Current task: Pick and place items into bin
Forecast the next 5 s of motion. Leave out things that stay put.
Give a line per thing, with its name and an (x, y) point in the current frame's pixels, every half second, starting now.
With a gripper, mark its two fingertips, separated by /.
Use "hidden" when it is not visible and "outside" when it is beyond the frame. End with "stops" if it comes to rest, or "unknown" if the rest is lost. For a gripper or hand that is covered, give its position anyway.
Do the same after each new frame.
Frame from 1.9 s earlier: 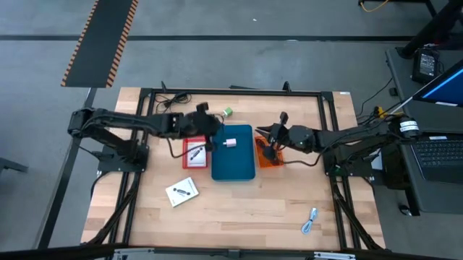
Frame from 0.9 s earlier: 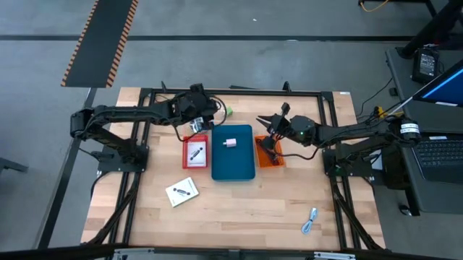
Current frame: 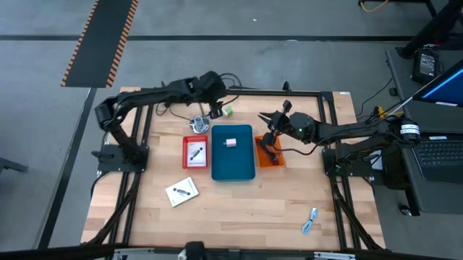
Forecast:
green charger plug: (227, 113) hidden hidden hidden hidden hidden hidden hidden (226, 108) (230, 131) (233, 148)
robot's left gripper: (220, 93)/(222, 102) (225, 97)/(227, 106) (226, 105)/(229, 112) (227, 105)/(230, 112) (225, 106)/(228, 113) (225, 107)/(228, 112) (223, 108)/(225, 113) (225, 96)/(226, 102) (227, 101)/(227, 107) (233, 130)/(232, 136) (234, 143)/(233, 150)

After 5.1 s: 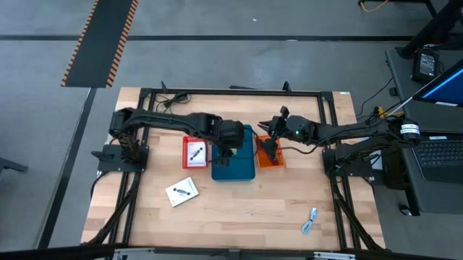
green charger plug: (233, 151) (236, 157) hidden (233, 170) stops
robot's left gripper: (233, 147)/(232, 153) (237, 151)/(236, 157) (236, 155)/(235, 163) (228, 154)/(227, 162) (216, 159)/(216, 164) (202, 180)/(202, 180) (186, 187)/(186, 187) (175, 194)/(175, 194) (167, 192)/(167, 192) stops
robot's right gripper: (258, 124)/(259, 123) (258, 135)/(259, 134) (258, 137)/(259, 136) (260, 138)/(260, 137) (254, 141)/(255, 140) (250, 147)/(251, 146) (231, 174)/(231, 173) (212, 191)/(212, 190) (209, 204)/(209, 203) stops

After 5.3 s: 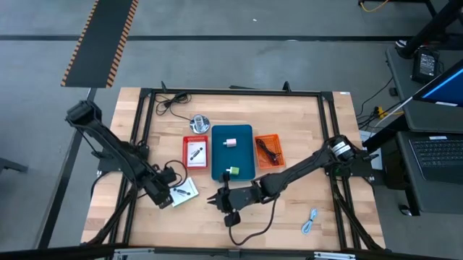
robot's right gripper: (208, 202)/(208, 201) (209, 202)/(208, 200) (208, 201)/(208, 200) (208, 201)/(208, 200) (209, 204)/(209, 202) (207, 204)/(206, 199) (204, 204)/(202, 198) (200, 200)/(198, 194) (198, 197)/(195, 191) (199, 193)/(197, 188) (201, 191)/(198, 186)

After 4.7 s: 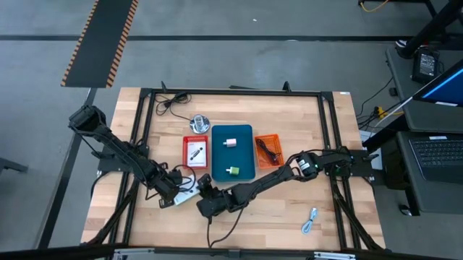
white adapter box: (184, 190) (184, 188) (184, 189) (183, 191) (185, 193) (188, 190) (201, 172) (211, 160) (216, 157) (221, 155) (221, 155)
robot's left gripper: (170, 190)/(170, 190) (172, 192)/(172, 192) (172, 196)/(172, 196) (173, 199)/(173, 199) (174, 198)/(175, 198) (177, 189)/(177, 189) (182, 184)/(182, 184) (198, 181)/(198, 181) (201, 175)/(201, 175) (206, 173)/(206, 176) (207, 160)/(208, 170)
robot's right gripper: (201, 192)/(199, 187) (198, 188)/(196, 183) (194, 187)/(192, 183) (192, 187)/(192, 186) (194, 188)/(194, 188) (197, 189)/(197, 189) (213, 170)/(213, 170) (220, 162)/(220, 162) (229, 155)/(229, 155) (237, 154)/(237, 154) (234, 155)/(234, 155)

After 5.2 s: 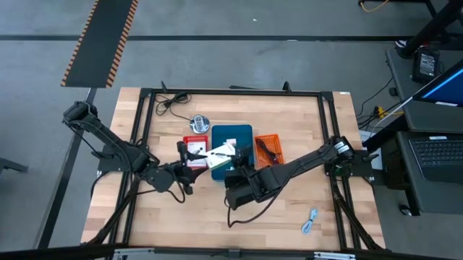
white adapter box: (221, 156) (218, 158) (216, 161) (214, 162) (213, 161) (214, 157) (212, 151) (196, 153) stops
robot's left gripper: (208, 157)/(209, 167) (208, 156)/(209, 165) (207, 162)/(207, 164) (204, 163)/(204, 164) (202, 161)/(202, 162) (204, 158)/(204, 160) (207, 152)/(207, 153) (190, 153)/(191, 155) (190, 154)/(191, 155) (188, 154)/(189, 155) (190, 150)/(190, 152)
robot's right gripper: (232, 157)/(232, 157) (229, 160)/(229, 160) (228, 161)/(228, 161) (235, 160)/(235, 157) (251, 163)/(251, 163) (252, 175)/(252, 175) (257, 170)/(257, 170) stops

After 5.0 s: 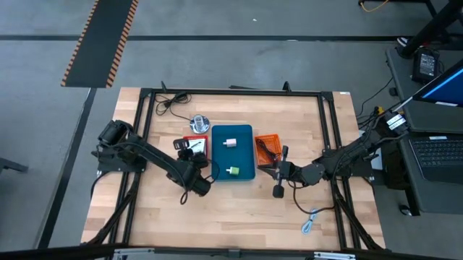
robot's left gripper: (190, 150)/(190, 152) (191, 151)/(191, 153) (191, 154)/(192, 159) (192, 157)/(193, 163) (193, 156)/(193, 162) (195, 158)/(196, 164) (197, 160)/(198, 167) (201, 170)/(201, 174) (203, 171)/(203, 171) (200, 164)/(200, 164) (200, 164)/(200, 164)
robot's right gripper: (258, 167)/(258, 167) (258, 167)/(258, 167) (258, 167)/(258, 167) (258, 167)/(258, 167) (258, 169)/(258, 169) (258, 169)/(258, 169) (258, 169)/(258, 169) (258, 172)/(258, 172) (269, 175)/(269, 175) (294, 185)/(294, 185) (310, 208)/(310, 208)

